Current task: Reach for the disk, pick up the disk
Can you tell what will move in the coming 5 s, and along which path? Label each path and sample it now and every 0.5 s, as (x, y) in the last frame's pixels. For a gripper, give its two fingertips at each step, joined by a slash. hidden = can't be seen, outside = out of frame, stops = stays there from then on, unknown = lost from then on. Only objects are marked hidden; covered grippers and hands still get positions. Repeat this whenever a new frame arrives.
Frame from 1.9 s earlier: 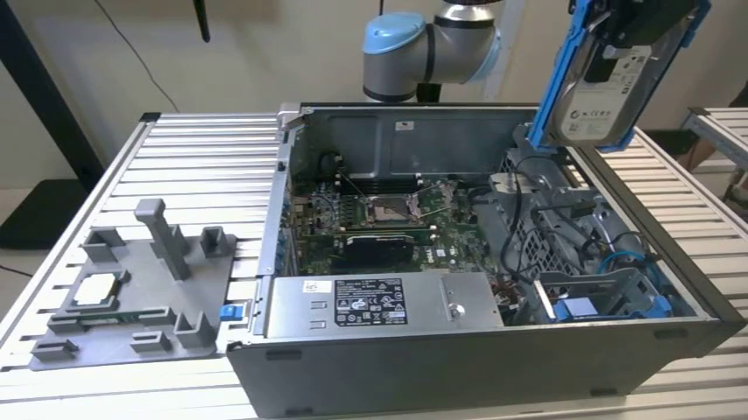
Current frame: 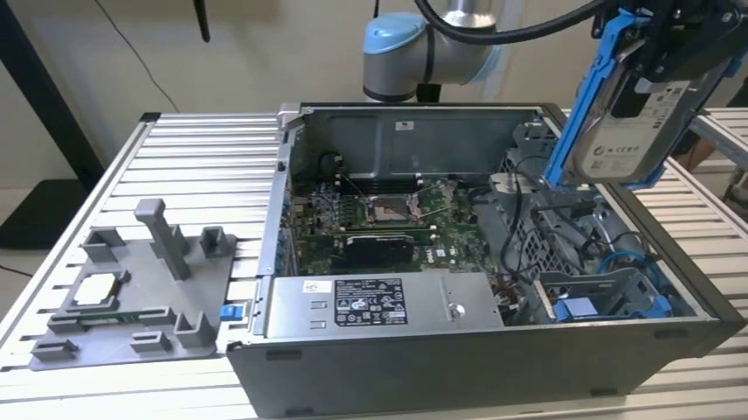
hard disk in blue caddy: (640, 104) (651, 116) (658, 125) (664, 134) (670, 144) (672, 157) (672, 168) (670, 175) (669, 183) (665, 191) (661, 200)
gripper: (635, 117)/(635, 117) (645, 128)/(645, 128) (653, 138)/(653, 138) (658, 146)/(658, 146) (665, 155)/(665, 155) (669, 170)/(669, 170) (668, 177)/(668, 177) (667, 182)/(667, 182) (665, 188)/(665, 188) (661, 195)/(661, 195) (657, 202)/(657, 202)

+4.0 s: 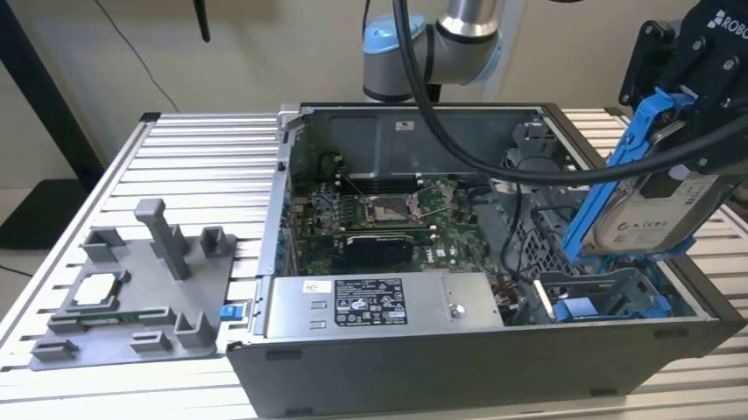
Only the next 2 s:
hard disk in blue caddy: (669, 183) (665, 191) (661, 200) (657, 207) (656, 211)
gripper: (665, 188)/(665, 188) (661, 195)/(661, 195) (657, 202)/(657, 202) (656, 208)/(656, 208) (655, 212)/(655, 212)

